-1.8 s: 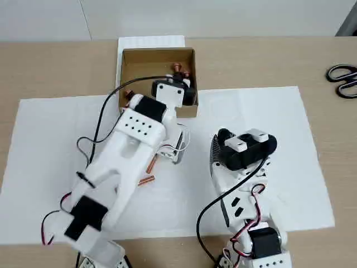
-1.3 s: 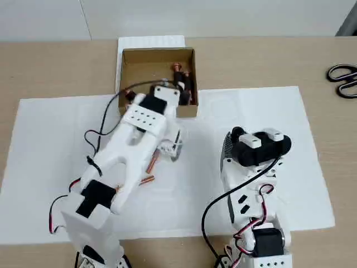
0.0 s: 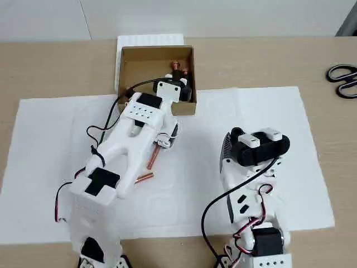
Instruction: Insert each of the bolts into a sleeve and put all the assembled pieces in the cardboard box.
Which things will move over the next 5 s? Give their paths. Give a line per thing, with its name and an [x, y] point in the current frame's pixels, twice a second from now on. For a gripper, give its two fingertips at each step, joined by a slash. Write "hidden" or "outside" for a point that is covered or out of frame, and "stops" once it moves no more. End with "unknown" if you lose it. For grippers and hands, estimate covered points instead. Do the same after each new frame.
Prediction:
copper bolt: [156, 152] [158, 140] [159, 131] [154, 128] [156, 107] [155, 95] [157, 83] [160, 91] [177, 100] [185, 107] [183, 110]
black sleeve: [237, 135] [232, 136] [210, 139] [210, 133] [210, 133] [205, 133] [189, 133] [196, 130] [198, 129] [195, 130] [193, 131]
left gripper: [156, 139]/[165, 142] [160, 125]/[168, 128] [158, 114]/[167, 117] [150, 111]/[161, 112] [149, 96]/[162, 97] [147, 85]/[162, 84] [144, 72]/[161, 70] [143, 80]/[161, 76] [161, 89]/[179, 87] [171, 97]/[188, 98] [169, 100]/[186, 101]
right gripper: [229, 133]/[243, 133] [223, 135]/[238, 134] [202, 138]/[216, 134] [201, 132]/[215, 127] [201, 132]/[215, 127] [197, 132]/[211, 127] [182, 133]/[196, 126] [188, 129]/[202, 122] [189, 128]/[203, 122] [186, 130]/[200, 123] [185, 131]/[198, 124]

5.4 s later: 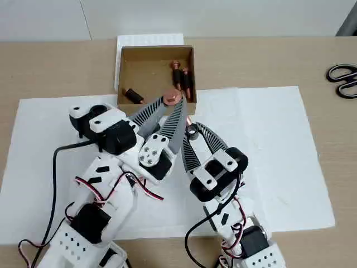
copper bolt: [180, 108] [181, 113] [188, 117] [190, 119] [190, 121] [190, 123] [189, 127] [187, 131] [190, 131] stops
left gripper: [165, 98]/[183, 98] [168, 102]/[184, 102] [178, 108]/[193, 110] [181, 110]/[196, 114] [182, 112]/[196, 116] [182, 114]/[197, 119] [182, 119]/[197, 125] [181, 123]/[195, 130] [182, 126]/[206, 143] [178, 121]/[205, 141] [172, 110]/[192, 124]

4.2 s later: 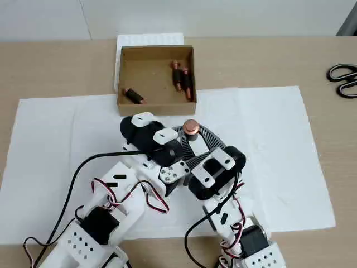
copper bolt: [191, 131] [192, 131] [192, 132] [192, 133] [192, 139] [199, 132] [199, 108] [187, 91] [174, 81] [161, 71] [163, 76]
black sleeve: [191, 134] [192, 134] [192, 135] [192, 135] [192, 142] [199, 136] [199, 112] [187, 93] [174, 82] [161, 71] [162, 75]
left gripper: [182, 128]/[213, 151] [176, 117]/[200, 134] [169, 106]/[187, 117] [155, 94]/[163, 98] [123, 95]/[128, 97] [99, 105]/[104, 106] [94, 116]/[98, 117] [96, 120]/[100, 121] stops
right gripper: [182, 132]/[197, 125] [183, 132]/[198, 124] [183, 132]/[198, 124] [184, 132]/[198, 124] [184, 139]/[198, 131] [191, 132]/[206, 125] [190, 109]/[205, 104] [179, 92]/[193, 87] [167, 82]/[179, 78] [155, 72]/[166, 68] [157, 76]/[167, 72]

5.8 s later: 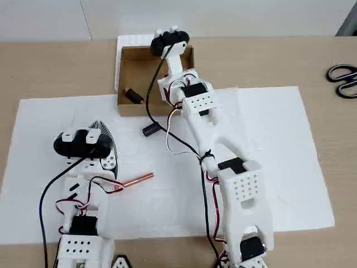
left gripper: [96, 121]/[100, 122] [96, 121]/[100, 122] [96, 121]/[100, 122] [96, 121]/[100, 122] [78, 124]/[83, 124] [60, 126]/[65, 127] [57, 129]/[62, 130] [59, 132]/[63, 132] stops
right gripper: [165, 86]/[175, 83] [162, 86]/[177, 82] [161, 81]/[176, 77] [161, 75]/[176, 72] [159, 78]/[175, 79] [152, 88]/[167, 93] [149, 100]/[163, 108] [152, 110]/[165, 121] [152, 119]/[164, 133] [148, 122]/[159, 135] [147, 124]/[157, 134]

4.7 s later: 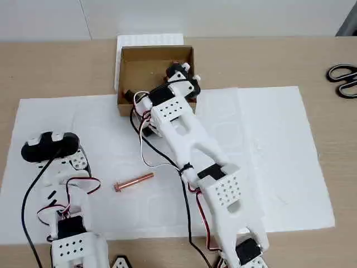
black sleeve: [151, 129] [151, 130] [150, 132] [167, 125] [178, 126] [186, 131] [193, 137] [197, 139] [199, 140] [200, 140] [199, 132]
left gripper: [60, 134]/[64, 135] [60, 134]/[64, 135] [60, 134]/[64, 135] [60, 134]/[64, 135] [69, 132]/[73, 133] [83, 129]/[88, 130] [98, 126]/[103, 127] [104, 125]/[109, 126] stops
right gripper: [147, 123]/[158, 135] [148, 125]/[156, 134] [147, 126]/[155, 135] [163, 120]/[173, 126] [174, 122]/[184, 126] [181, 129]/[191, 130] [188, 135]/[198, 134] [192, 138]/[202, 137] [193, 139]/[204, 137] [195, 140]/[205, 138] [194, 132]/[204, 130]

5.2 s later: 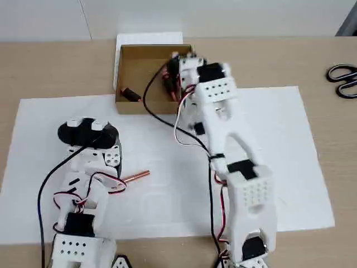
black sleeve: [199, 126] [209, 133] hidden [203, 138] [202, 137] [228, 130] [215, 141] stops
left gripper: [104, 123]/[108, 125] [99, 133]/[104, 134] [96, 153]/[102, 154] [96, 154]/[102, 155] [95, 148]/[104, 149] [116, 131]/[127, 126] [114, 156]/[123, 147] [117, 179]/[118, 165] [120, 189]/[118, 173] [119, 187]/[116, 177] [119, 188]/[117, 180]
right gripper: [193, 126]/[204, 124] [202, 133]/[214, 131] [201, 144]/[214, 140] [194, 139]/[210, 136] [194, 136]/[209, 132] [218, 128]/[234, 125] [207, 140]/[221, 135] stops

